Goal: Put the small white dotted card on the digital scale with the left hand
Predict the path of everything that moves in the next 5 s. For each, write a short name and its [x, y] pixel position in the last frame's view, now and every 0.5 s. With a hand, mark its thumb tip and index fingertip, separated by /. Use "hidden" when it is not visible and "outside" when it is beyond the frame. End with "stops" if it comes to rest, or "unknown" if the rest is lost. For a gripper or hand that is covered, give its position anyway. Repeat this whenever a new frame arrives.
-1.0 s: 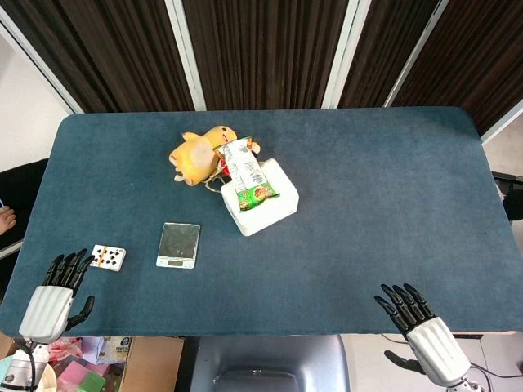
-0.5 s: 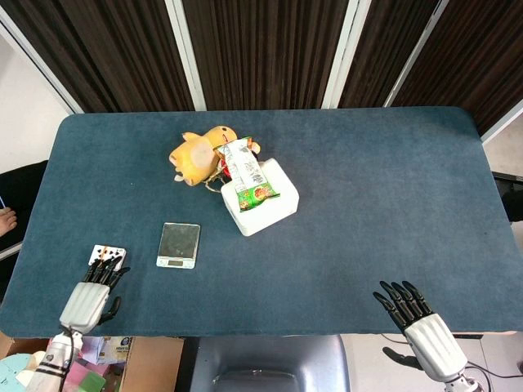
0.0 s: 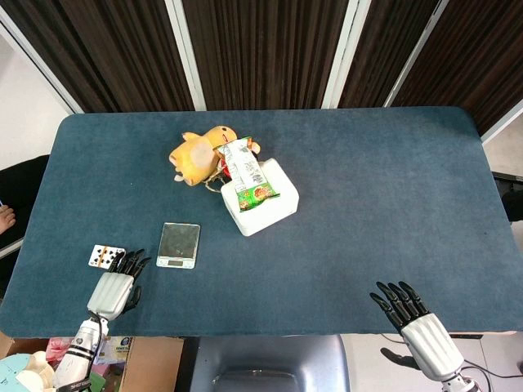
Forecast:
white dotted playing card deck: [107, 258] [107, 258] [107, 258] [107, 258] [107, 258] [107, 258] [107, 258] [107, 258] [106, 258] [105, 257] [114, 244]
left robot hand: [139, 287]/[150, 258] [143, 287]/[153, 262] [147, 287]/[158, 262] [148, 287]/[159, 262] [149, 287]/[161, 261] [149, 283]/[160, 255] [130, 276]/[142, 243] [111, 273]/[124, 242] [105, 273]/[118, 245] [104, 271]/[116, 245] [113, 257]/[123, 231]

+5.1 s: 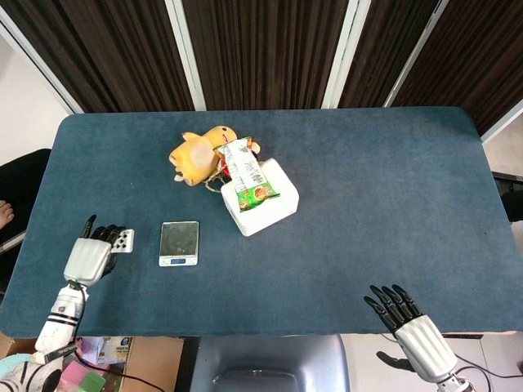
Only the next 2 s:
white dotted playing card deck: [116, 240] [164, 238] [169, 241] stops
left robot hand: [115, 254]/[125, 228] [162, 252]/[173, 225] [166, 255]/[177, 226] [142, 263]/[151, 225] [67, 293]/[66, 252]

